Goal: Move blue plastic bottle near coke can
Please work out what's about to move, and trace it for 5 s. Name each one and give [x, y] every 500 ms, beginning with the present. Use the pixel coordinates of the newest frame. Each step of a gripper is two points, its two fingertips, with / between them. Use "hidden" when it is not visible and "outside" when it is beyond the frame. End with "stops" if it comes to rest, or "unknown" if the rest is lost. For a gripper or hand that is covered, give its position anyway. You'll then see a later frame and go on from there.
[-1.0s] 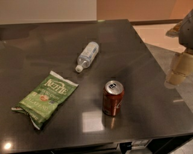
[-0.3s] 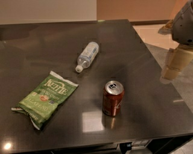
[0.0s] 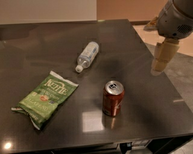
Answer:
clear plastic bottle with blue label: [88, 56] [88, 56] [88, 56] [88, 56] [88, 56] [88, 56] [88, 56] [88, 56] [88, 56] [93, 54] [100, 55]
robot gripper: [144, 29]/[155, 74] [125, 26]/[140, 64] [104, 27]/[123, 59] [88, 33]/[113, 60] [77, 38]/[106, 60] [73, 42]/[104, 59] [72, 45]/[104, 59] [76, 49]/[100, 58] [81, 52]/[95, 57] [86, 51]/[100, 56] [93, 51]/[107, 57]

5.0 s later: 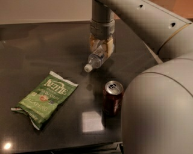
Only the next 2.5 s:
clear plastic bottle with blue label: [100, 55] [106, 62] [109, 71] [110, 77] [108, 81] [107, 82]
robot gripper: [93, 51]/[107, 57] [98, 58]/[114, 64] [102, 66]/[117, 73] [102, 71]/[119, 80] [101, 75]/[119, 83] [93, 67]/[127, 88]

